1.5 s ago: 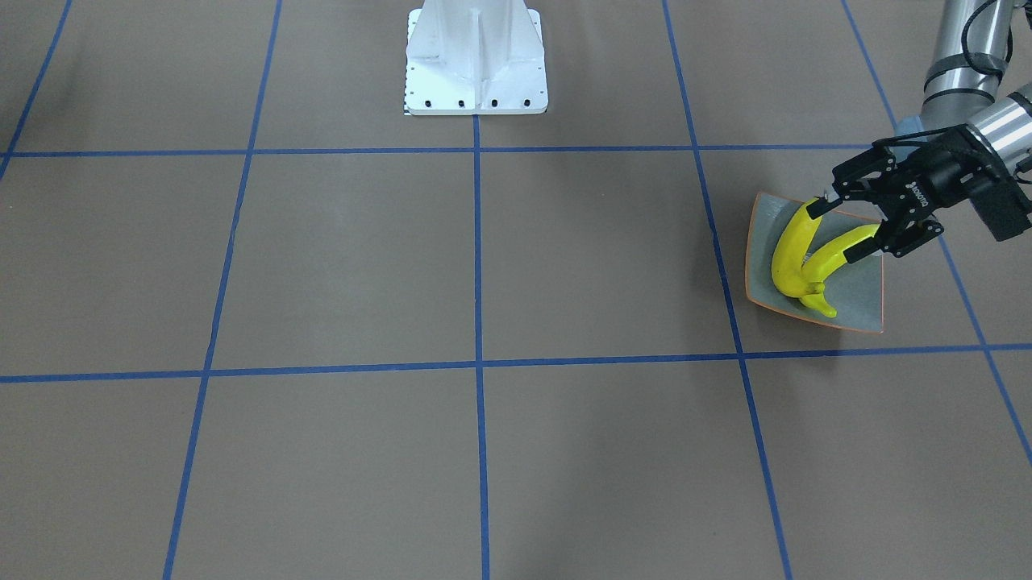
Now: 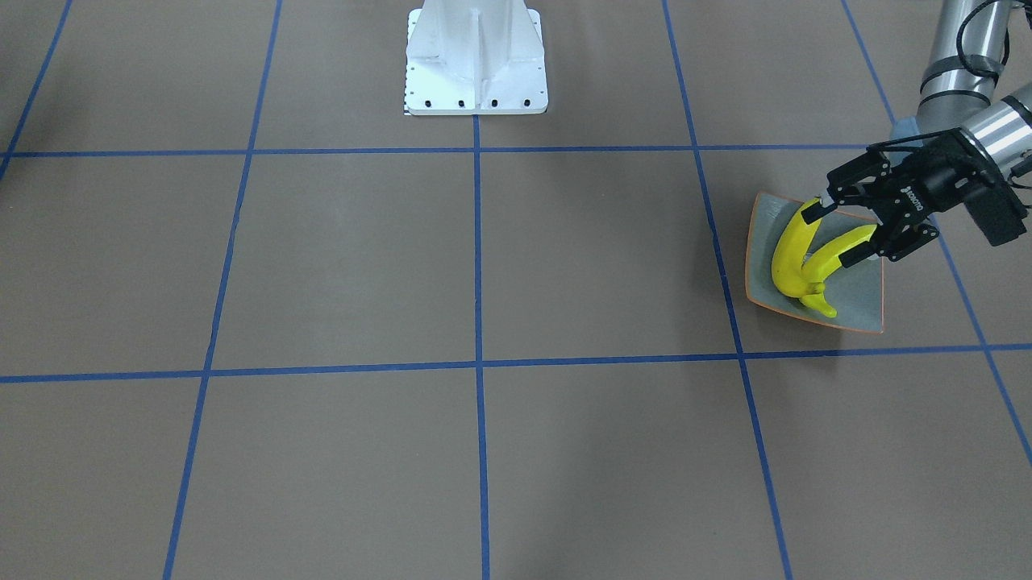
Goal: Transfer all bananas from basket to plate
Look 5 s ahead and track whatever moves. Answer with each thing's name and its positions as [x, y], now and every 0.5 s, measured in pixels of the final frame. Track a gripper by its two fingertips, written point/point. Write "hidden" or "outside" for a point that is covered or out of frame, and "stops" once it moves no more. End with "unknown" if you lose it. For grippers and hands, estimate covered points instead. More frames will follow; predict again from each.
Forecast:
yellow banana: hidden hidden hidden hidden hidden [313, 172] [423, 126] [483, 101] [496, 96] [509, 92] [511, 88]
robot's left gripper: [838, 264]/[803, 223] [799, 279]/[763, 238] [660, 238]/[627, 194] [571, 205]/[541, 160] [541, 186]/[513, 144] [531, 160]/[508, 122] [529, 156]/[510, 123] [526, 146]/[509, 113] [510, 121]/[492, 84] [494, 111]/[478, 82] [490, 109]/[479, 91]
robot's right gripper: outside outside outside [7, 220]/outside [221, 188]/[207, 202] [342, 121]/[327, 144] [460, 76]/[444, 102] [512, 50]/[497, 77] [521, 47]/[506, 73] [523, 44]/[507, 71] [523, 9]/[492, 69]

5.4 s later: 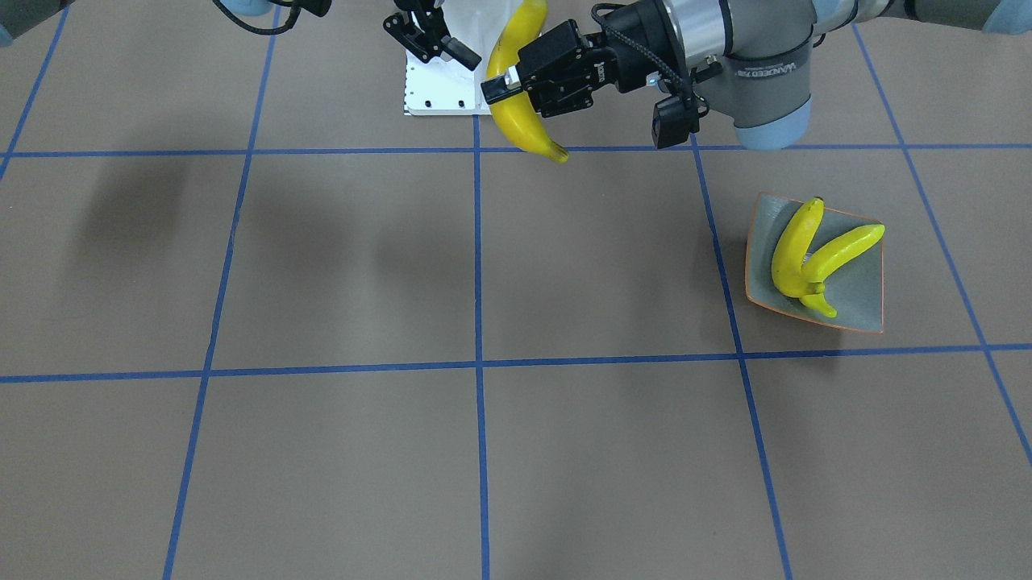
yellow banana: [513, 85] [595, 130] [677, 175] [759, 219] [785, 233] [804, 243] [812, 246] stops
robot's left gripper: [500, 117]/[489, 100] [577, 168]/[566, 153] [681, 222]/[667, 209] [759, 247]/[740, 235] [794, 260]/[774, 249] [803, 264]/[772, 247] [803, 262]/[761, 235] [799, 258]/[756, 227] [798, 255]/[754, 223] stops
robot's right gripper: [497, 14]/[461, 81] [375, 162]/[325, 191] [211, 259]/[150, 260] [51, 297]/outside outside outside outside outside outside outside outside

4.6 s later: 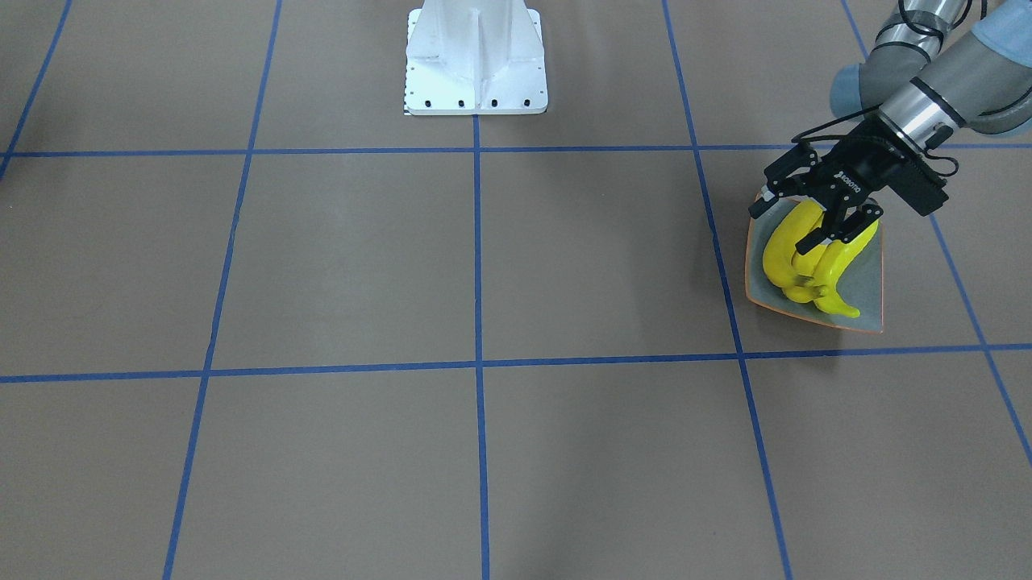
robot's left gripper: [796, 251]/[752, 218] [795, 251]/[751, 217] [796, 251]/[752, 217] [796, 251]/[752, 217] [795, 251]/[751, 217] [795, 251]/[752, 217] [795, 251]/[752, 218] [784, 254]/[741, 220] [709, 259]/[667, 224] [566, 214]/[525, 172] [478, 156]/[436, 104]
robot's right gripper: outside outside outside outside outside outside outside outside outside outside [127, 244]/[106, 254]

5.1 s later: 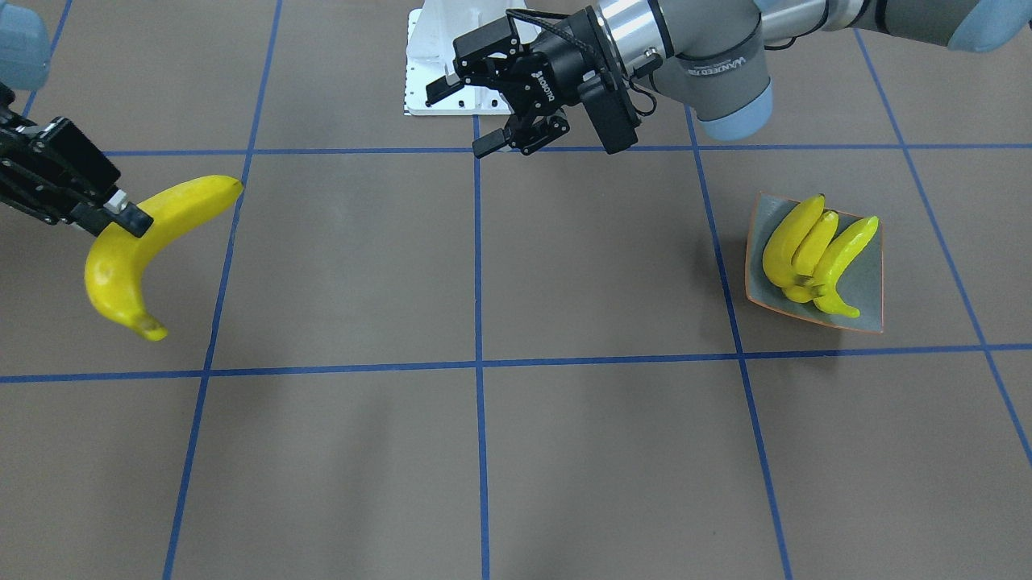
curved yellow banana: [139, 243] [267, 189] [392, 137] [405, 128] [422, 136] [466, 156] [594, 180] [722, 203] [786, 203] [791, 199] [775, 201]
robot's left gripper: [472, 151]/[430, 99] [453, 131]/[411, 77] [447, 117]/[407, 60] [446, 114]/[409, 58] [432, 105]/[416, 79] [453, 122]/[438, 100] [565, 168]/[551, 151] [711, 184]/[696, 169] [788, 183]/[772, 169] [793, 184]/[778, 170] [775, 187]/[761, 173]
robot's right gripper: [147, 235]/[126, 246] [278, 157]/[260, 178] [392, 123]/[374, 147] [410, 110]/[392, 135] [413, 108]/[397, 133] [394, 100]/[358, 155] [279, 222]/[232, 244] [125, 294]/[63, 299] outside outside outside

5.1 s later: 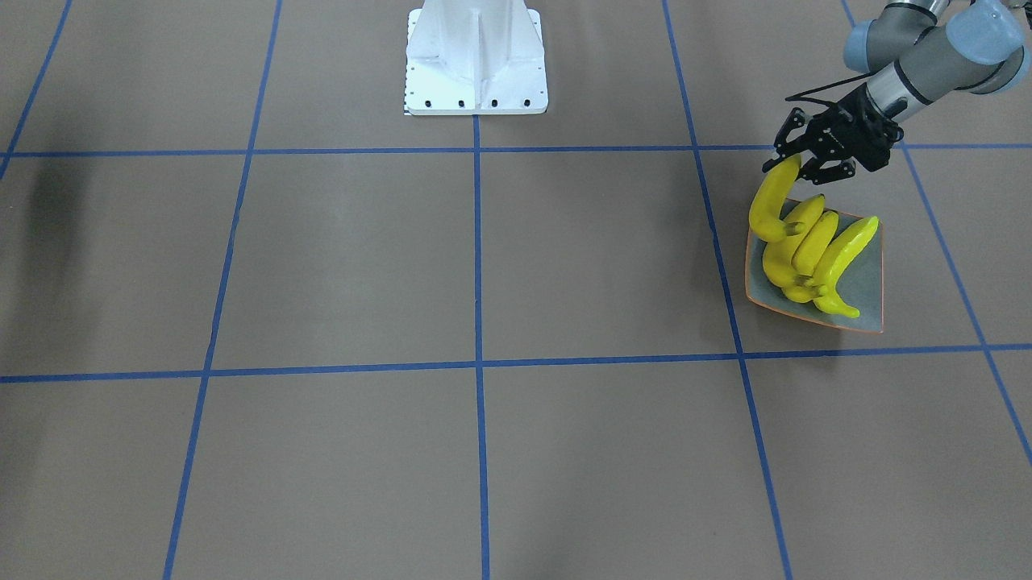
grey square plate: [816, 264] [816, 273] [816, 283] [816, 290] stops
yellow banana: [785, 248] [793, 254] [800, 260] [806, 265] stops
greenish-yellow banana: [838, 264] [842, 277] [845, 289] [848, 300] stops
yellow banana: [814, 245] [818, 257] [822, 269] [825, 279] stops
curved yellow banana: [772, 201] [781, 213] [790, 225] [797, 236] [797, 243] stops
robot's left gripper: [774, 188]/[759, 174] [784, 199]/[770, 185] [796, 206]/[777, 188] [825, 224]/[787, 190] [887, 246]/[842, 213] [934, 255]/[884, 225] [1025, 270]/[958, 243] outside outside outside outside

